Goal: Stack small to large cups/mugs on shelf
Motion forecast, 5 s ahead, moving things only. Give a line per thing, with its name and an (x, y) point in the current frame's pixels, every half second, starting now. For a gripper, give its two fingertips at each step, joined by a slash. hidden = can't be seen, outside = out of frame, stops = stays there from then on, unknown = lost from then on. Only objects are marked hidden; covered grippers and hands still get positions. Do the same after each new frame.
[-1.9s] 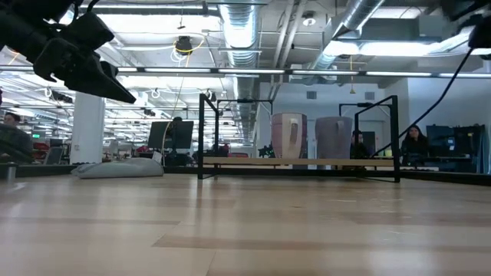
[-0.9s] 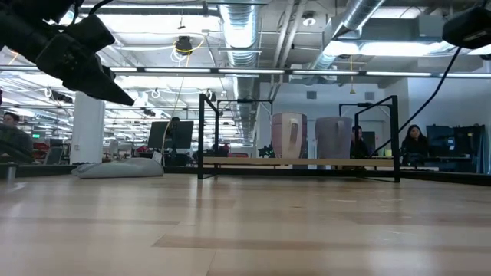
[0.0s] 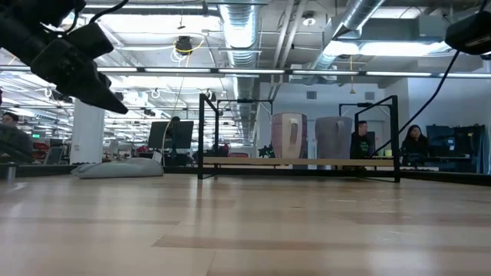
pink ribbed mug: hidden hidden hidden hidden hidden (474, 132) (383, 111) (292, 90) (261, 108) (241, 125) (244, 104)
robot's right gripper: outside outside outside outside outside (443, 120)/(439, 121) (347, 99)/(346, 101) (299, 84)/(299, 85) (261, 100)/(262, 101) (247, 112)/(248, 112) (258, 90)/(259, 91)

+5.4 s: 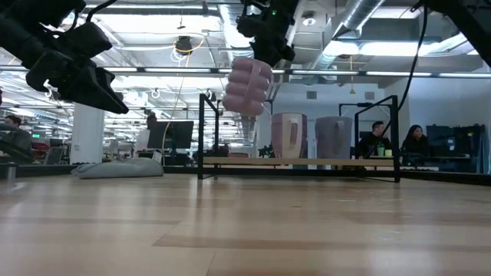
pink ribbed mug: (247, 87) (244, 89) (241, 91) (237, 95) (239, 113) (242, 123) (242, 124) (242, 125) (242, 125) (240, 128) (237, 133)
robot's right gripper: (255, 79)/(256, 80) (253, 81)/(255, 82) (251, 80)/(252, 81) (246, 83)/(248, 84) (245, 104)/(246, 104) (249, 113)/(251, 113) (250, 115)/(252, 115) (249, 115)/(251, 115) (249, 115)/(251, 115) (248, 121)/(249, 121) (247, 124)/(248, 124)

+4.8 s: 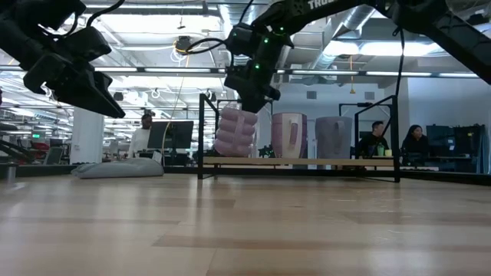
robot's right gripper: (244, 123)/(245, 123) (247, 124)/(249, 124) (246, 125)/(249, 125) (246, 125)/(249, 125) (245, 125)/(249, 125) (239, 122)/(243, 122) (237, 120)/(240, 120) (234, 120)/(238, 119) (241, 122)/(244, 121) stops

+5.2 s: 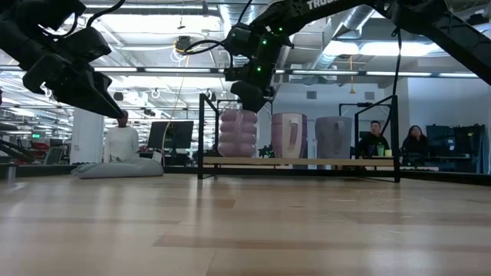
robot's left gripper: (124, 120)/(119, 120) (124, 120)/(119, 120) (124, 120)/(119, 120) (124, 120)/(119, 120) (124, 120)/(119, 120) (124, 120)/(119, 120) (124, 120)/(119, 120) (124, 119)/(120, 119) (137, 99)/(133, 96) (134, 78)/(129, 74) (134, 69)/(130, 67)
robot's right gripper: (244, 123)/(247, 122) (244, 123)/(247, 122) (244, 123)/(247, 122) (244, 123)/(248, 122) (243, 123)/(248, 122) (241, 123)/(247, 120) (239, 96)/(245, 95) (262, 47)/(268, 48) outside/(291, 0) outside/(321, 5) (365, 22)/(360, 30)

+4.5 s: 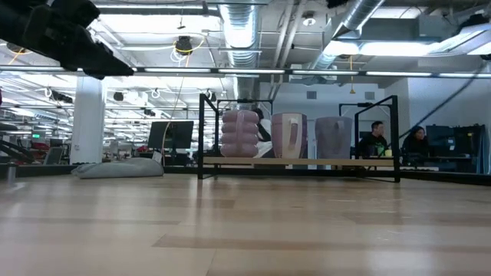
robot's left gripper: (133, 76)/(128, 72) (134, 70)/(130, 68) (135, 73)/(134, 73) (136, 76)/(138, 77) (132, 79)/(137, 80) (128, 91)/(132, 91) (129, 91)/(133, 92) (130, 92)/(133, 92) (131, 92)/(134, 92) stops
robot's right gripper: (323, 0)/(325, 7) (368, 25)/(363, 32) (398, 28)/(397, 32) (398, 36)/(404, 41) (388, 52)/(394, 55) (383, 75)/(391, 77) (390, 89)/(401, 90) (395, 100)/(406, 102) stops

